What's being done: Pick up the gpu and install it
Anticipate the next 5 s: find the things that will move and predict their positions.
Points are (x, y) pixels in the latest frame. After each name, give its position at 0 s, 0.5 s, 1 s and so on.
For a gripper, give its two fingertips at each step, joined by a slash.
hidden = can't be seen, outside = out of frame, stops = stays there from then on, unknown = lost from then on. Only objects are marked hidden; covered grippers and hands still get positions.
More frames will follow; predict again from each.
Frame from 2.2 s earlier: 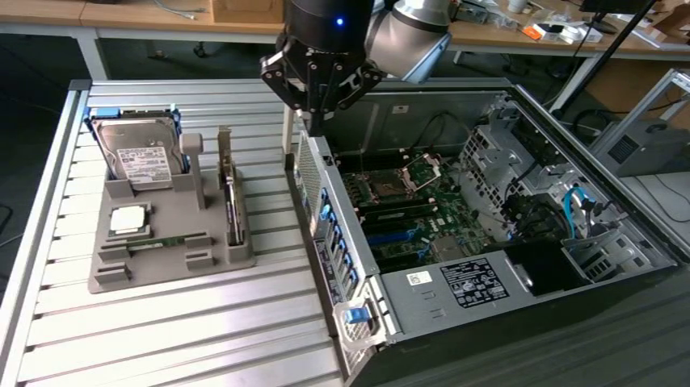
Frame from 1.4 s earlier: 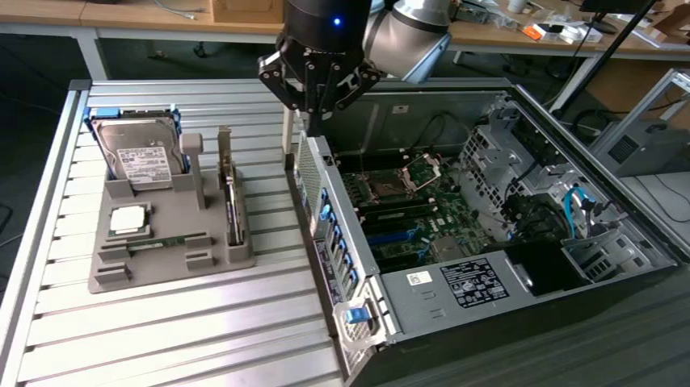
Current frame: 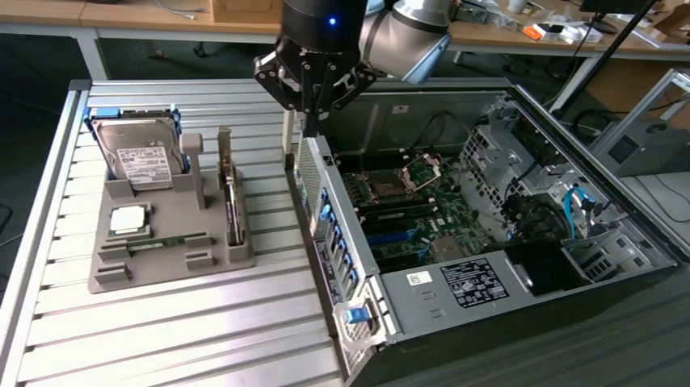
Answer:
gripper: (309, 131)/(308, 131) (307, 131)/(307, 131) (306, 131)/(305, 131) (304, 131)/(304, 131) (303, 131)/(302, 131) (301, 131)/(301, 131) (300, 131)/(300, 131) stops

